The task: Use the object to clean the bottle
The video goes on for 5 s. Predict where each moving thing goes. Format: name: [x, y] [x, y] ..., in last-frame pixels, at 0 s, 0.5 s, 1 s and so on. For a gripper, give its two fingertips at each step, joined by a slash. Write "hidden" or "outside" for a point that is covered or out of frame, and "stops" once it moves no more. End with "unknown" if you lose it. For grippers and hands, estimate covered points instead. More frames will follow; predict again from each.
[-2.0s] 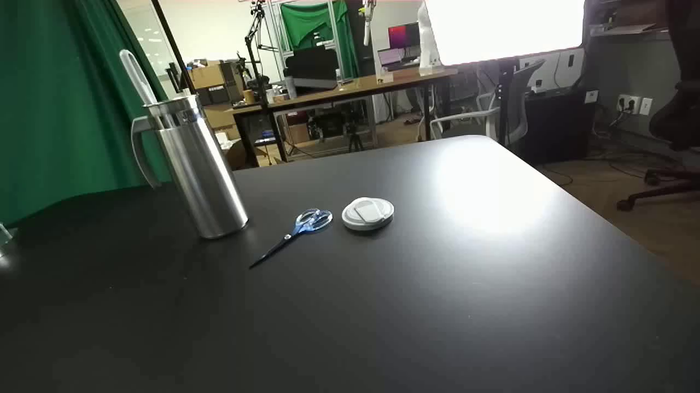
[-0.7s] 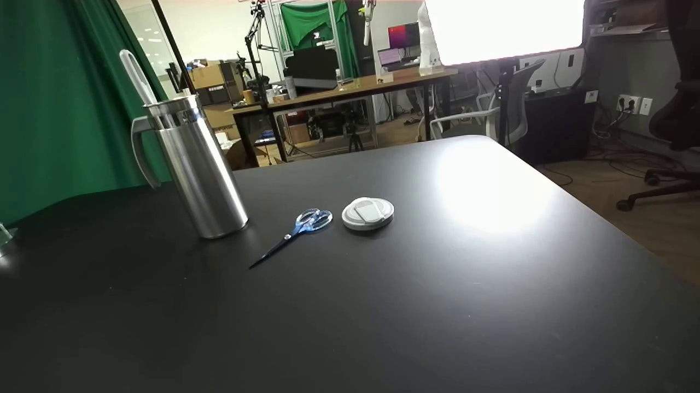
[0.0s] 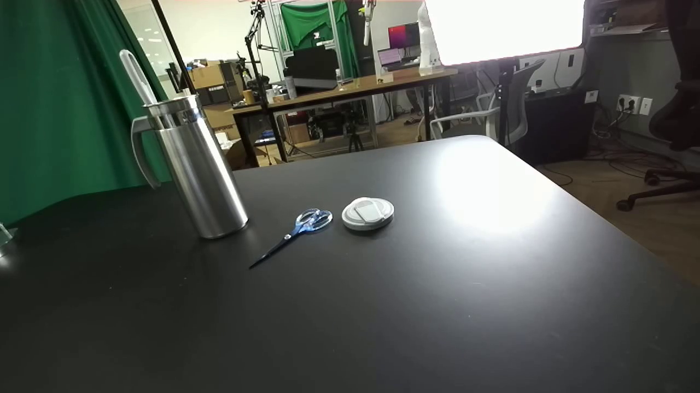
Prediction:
white-handled bottle brush: [172, 136] [172, 136] [172, 136] [172, 136] [172, 136] [172, 136] [171, 136] [168, 130] [163, 120] [151, 96] [137, 68]
black robot gripper: outside outside outside outside [132, 62]/[180, 51] [130, 77]/[170, 63] [131, 89]/[155, 80] [126, 84]/[140, 79] [113, 72]/[123, 67] [92, 35]/[100, 29] outside

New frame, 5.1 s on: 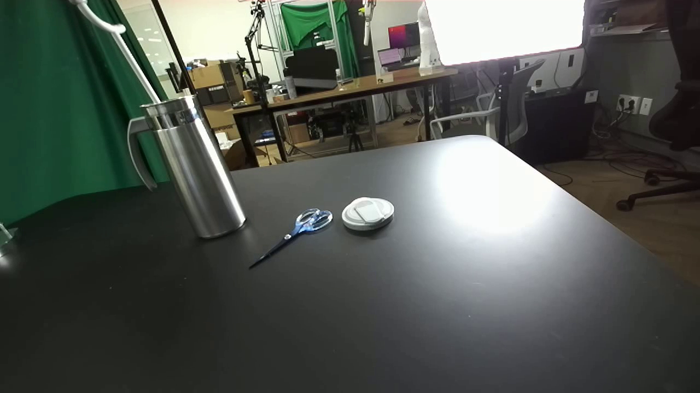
stainless steel pitcher bottle: [191, 166] [192, 167] [205, 168] [211, 170] stops
white-handled bottle brush: [133, 61] [153, 89] [176, 106] [190, 123] [182, 115] [161, 81] [139, 40] [139, 36] [160, 60] [181, 83] [186, 91]
black robot gripper: outside [98, 5]/[108, 0] [133, 30]/[144, 26] [152, 53]/[165, 49] [141, 42]/[154, 37] [125, 23]/[138, 17] outside outside outside [157, 5]/[171, 2] [156, 9]/[169, 5]

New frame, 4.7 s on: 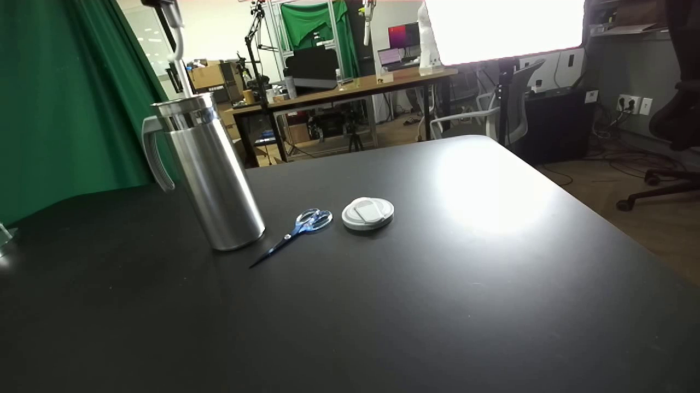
stainless steel pitcher bottle: [209, 171] [211, 171] [213, 170] [209, 169] [207, 166] [213, 165] [223, 162] [233, 161] stops
white-handled bottle brush: [187, 90] [186, 92] [184, 95] [155, 62] [127, 25] [142, 21] [176, 50] [203, 78] [216, 101] [206, 89] [194, 72]
black robot gripper: [157, 5]/[171, 2] [155, 10]/[168, 7] [153, 15]/[166, 11] outside outside outside outside outside [189, 37]/[203, 33] outside outside

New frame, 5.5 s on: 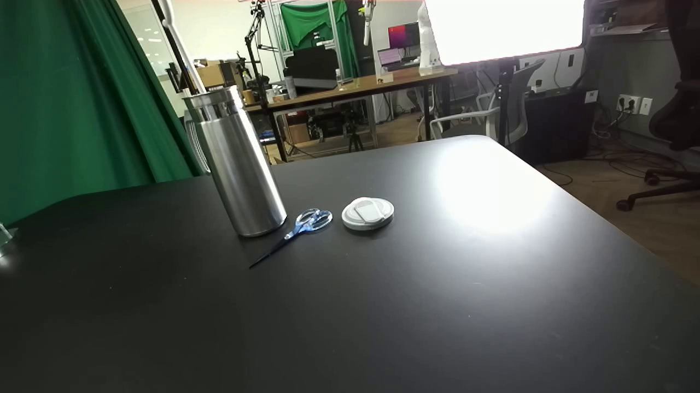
white-handled bottle brush: [182, 56] [197, 70] [213, 86] [229, 103] [244, 121] [231, 111] [203, 79] [185, 50] [200, 65] [221, 91] [241, 114]
black robot gripper: outside outside outside outside [227, 72]/[240, 69] [208, 47]/[220, 43] [191, 26]/[203, 22] outside outside [210, 32]/[223, 28] [220, 53]/[233, 50]

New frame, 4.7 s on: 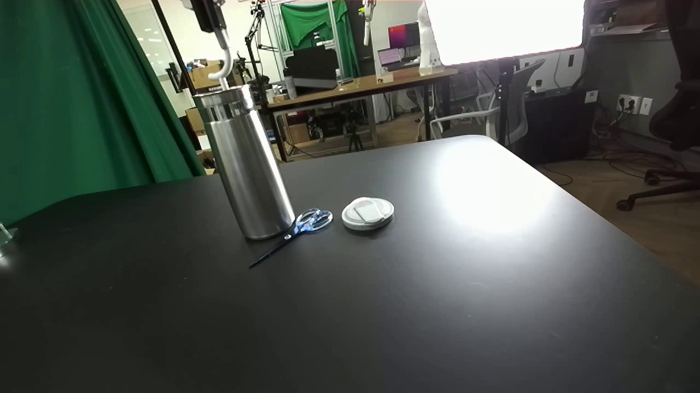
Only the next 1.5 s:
white-handled bottle brush: [227, 99] [247, 122] stops
black robot gripper: [210, 32]/[223, 28] [225, 63]/[238, 60] [230, 77]/[243, 74] [211, 69]/[256, 61]

